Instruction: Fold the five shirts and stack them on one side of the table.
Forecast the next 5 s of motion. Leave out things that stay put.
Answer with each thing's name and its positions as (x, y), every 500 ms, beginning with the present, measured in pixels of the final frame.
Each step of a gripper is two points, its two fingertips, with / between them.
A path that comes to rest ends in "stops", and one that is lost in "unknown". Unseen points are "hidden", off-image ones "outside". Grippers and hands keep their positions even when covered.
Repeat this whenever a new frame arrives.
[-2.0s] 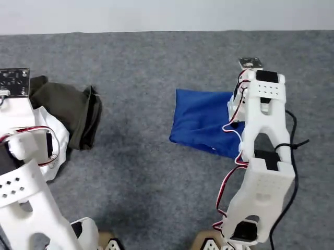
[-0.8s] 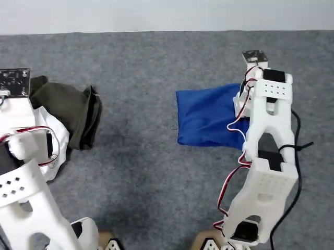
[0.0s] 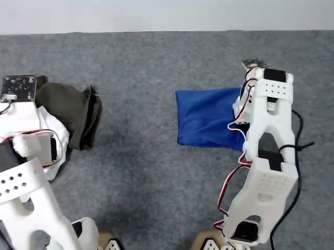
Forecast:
blue folded shirt: (217, 118) (217, 118) (217, 118) (218, 118) (219, 118) (212, 116) stops
right gripper: (246, 123)/(255, 122) (255, 123)/(262, 122) (256, 124)/(262, 123) (257, 125)/(262, 124) (256, 127)/(261, 127) (242, 118)/(248, 117) (242, 102)/(249, 101) (212, 98)/(218, 96) (201, 101)/(207, 98) (232, 99)/(238, 97) (240, 107)/(246, 106)

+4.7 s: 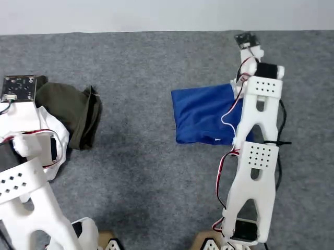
right gripper: (244, 98)/(250, 96) (238, 114)/(243, 112) (231, 129)/(237, 128) (238, 138)/(243, 137) (205, 131)/(211, 129) (191, 130)/(196, 128) (187, 129)/(192, 126) (209, 119)/(215, 117) (229, 111)/(235, 109) (236, 110)/(243, 109) (235, 115)/(243, 115)

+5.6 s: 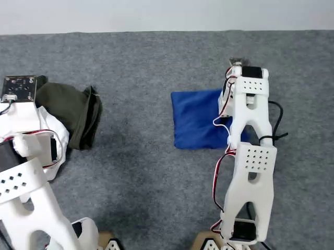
blue folded shirt: (211, 119) (234, 116) (253, 109) (256, 107) (256, 107) (256, 106) (266, 107) (308, 131) (321, 139) (325, 142) (327, 144)
right gripper: (231, 117)/(235, 117) (256, 114)/(261, 113) (273, 103)/(280, 101) (269, 93)/(279, 96) (255, 100)/(266, 107) (251, 104)/(257, 108) (266, 108)/(270, 111) (314, 134)/(317, 136) (327, 142)/(330, 146) (329, 145)/(333, 149) (316, 148)/(323, 153)

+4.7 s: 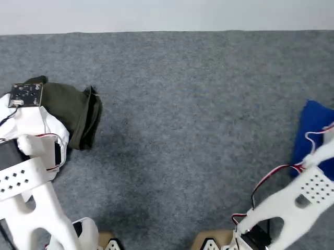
white printed shirt: (29, 143) (29, 143) (29, 143) (29, 143) (29, 144) (29, 138) (82, 113) (138, 113) (151, 122) stops
left gripper: (45, 158)/(38, 158) (45, 158)/(38, 158) (44, 159)/(35, 158) (38, 161)/(22, 155) (34, 162)/(21, 156) (35, 143)/(30, 140) (81, 99)/(76, 97) (150, 94)/(145, 92) (140, 94)/(128, 91) (89, 97)/(72, 94) (66, 105)/(49, 105)
right gripper: (330, 146)/(333, 151) (307, 149)/(315, 155) (299, 141)/(306, 145) (284, 158)/(291, 160) (274, 171)/(281, 172) (272, 173)/(279, 174) (272, 173)/(279, 174) (270, 172)/(278, 174) (240, 166)/(252, 162) (191, 160)/(203, 151) (165, 162)/(176, 152)

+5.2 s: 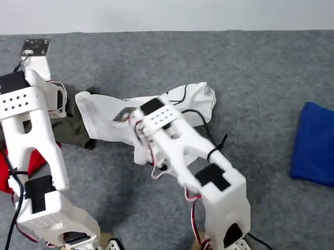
white printed shirt: (151, 122) (152, 121) (154, 120) (156, 118) (156, 118) (158, 119) (165, 125) (167, 128) (167, 129) (167, 130) (169, 128)
left gripper: (62, 107)/(46, 107) (63, 107)/(46, 107) (63, 107)/(47, 106) (64, 107)/(47, 106) (66, 111)/(50, 110) (66, 111)/(49, 110) (72, 114)/(56, 112) (87, 131)/(72, 125) (100, 146)/(86, 137) (101, 148)/(90, 139) (97, 129)/(93, 126)
right gripper: (160, 165)/(172, 154) (167, 162)/(178, 151) (174, 160)/(184, 149) (181, 157)/(189, 147) (188, 157)/(192, 152) (201, 153)/(204, 150) (232, 156)/(235, 153) (240, 160)/(243, 157) (242, 160)/(245, 157) (242, 160)/(245, 157) (244, 155)/(248, 152)

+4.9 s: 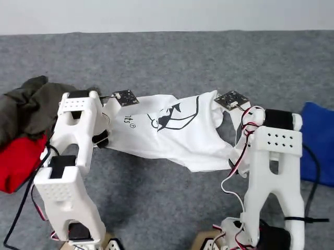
white printed shirt: (167, 130) (175, 118) (175, 112) (187, 148) (187, 159) (186, 159) (184, 159) (184, 159) (189, 153) (184, 152) (183, 154)
left gripper: (97, 140)/(93, 137) (96, 95)/(92, 92) (89, 99)/(85, 95) (102, 153)/(99, 149) (107, 174)/(102, 161) (121, 188)/(116, 172) (129, 196)/(124, 178) (130, 192)/(127, 184) (129, 163)/(127, 159) (110, 137)/(107, 134) (110, 148)/(103, 137)
right gripper: (242, 160)/(245, 157) (255, 137)/(260, 134) (271, 118)/(277, 115) (269, 132)/(275, 129) (258, 143)/(262, 140) stops

